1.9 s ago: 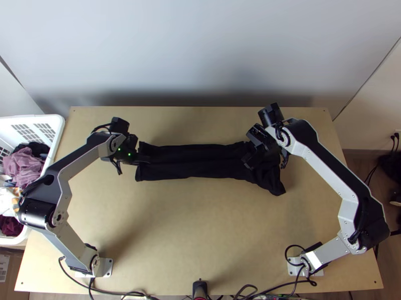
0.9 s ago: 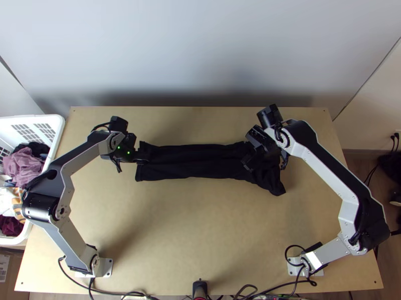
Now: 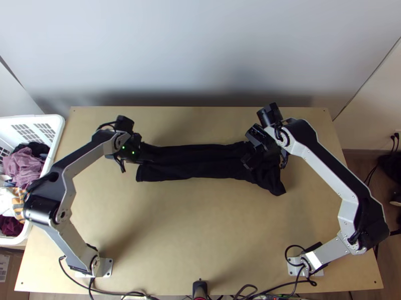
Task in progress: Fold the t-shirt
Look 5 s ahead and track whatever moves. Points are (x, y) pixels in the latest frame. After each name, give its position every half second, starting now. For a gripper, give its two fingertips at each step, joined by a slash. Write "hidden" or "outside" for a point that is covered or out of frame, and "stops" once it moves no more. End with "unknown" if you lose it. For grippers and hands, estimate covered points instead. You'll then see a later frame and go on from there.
black t-shirt: (212, 164) (204, 162) (200, 160) (203, 158) (210, 157) (219, 158) (228, 158) (234, 159) (237, 160) stops
robot's left gripper: (144, 164)/(145, 164) (133, 156)/(134, 156) (131, 150)/(131, 150) (144, 142)/(144, 142) (166, 134)/(166, 134) (185, 136)/(185, 136) (210, 135)/(211, 135) (238, 138)/(239, 138) (252, 148)/(252, 148) (256, 157)/(256, 157) (249, 147)/(262, 155)
robot's right gripper: (243, 162)/(258, 146) (231, 163)/(246, 146) (211, 172)/(222, 155) (212, 174)/(223, 159) (212, 177)/(223, 163) (233, 151)/(249, 137) (270, 138)/(291, 126) (284, 141)/(307, 131) (289, 144)/(313, 134) (289, 149)/(313, 138) (289, 152)/(313, 141)

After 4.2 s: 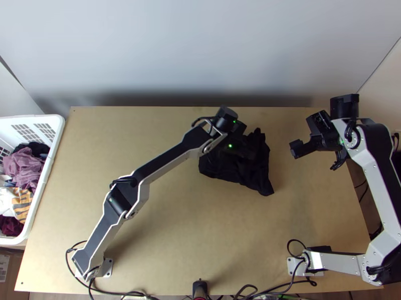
black t-shirt: (237, 161) (237, 162) (237, 162) (237, 162) (237, 162) (238, 162) (239, 163) (265, 153) (291, 144) (313, 136) (317, 137)
robot's left gripper: (255, 153)/(255, 153) (254, 156)/(260, 159) (239, 142)/(254, 151) (189, 143)/(205, 151) (143, 155)/(160, 160) (129, 161)/(146, 165) (127, 162)/(145, 167) (128, 160)/(145, 165) (127, 159)/(145, 164) (127, 160)/(145, 164) (126, 157)/(144, 162)
robot's right gripper: (290, 146)/(313, 136) (289, 150)/(313, 139) (287, 154)/(310, 143) (261, 158)/(280, 142) (218, 155)/(233, 139) (208, 169)/(220, 153) (217, 173)/(229, 158) (236, 163)/(250, 150) (266, 146)/(281, 136) (291, 136)/(308, 129) (295, 128)/(313, 120)

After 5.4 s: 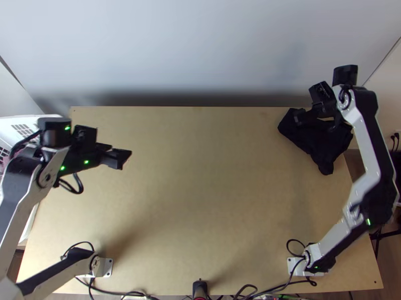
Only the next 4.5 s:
robot's left gripper: (110, 148)/(131, 154) (85, 159)/(111, 166) (81, 173)/(107, 178) (75, 181)/(101, 183) (82, 183)/(107, 185) (86, 185)/(110, 188) stops
robot's right gripper: (293, 115)/(315, 106) (278, 155)/(301, 141) (289, 171)/(315, 159) (285, 176)/(310, 164) (276, 192)/(298, 179) (271, 208)/(289, 191) (286, 192)/(311, 183) (278, 186)/(303, 174) (278, 186)/(302, 176) (276, 189)/(299, 181)

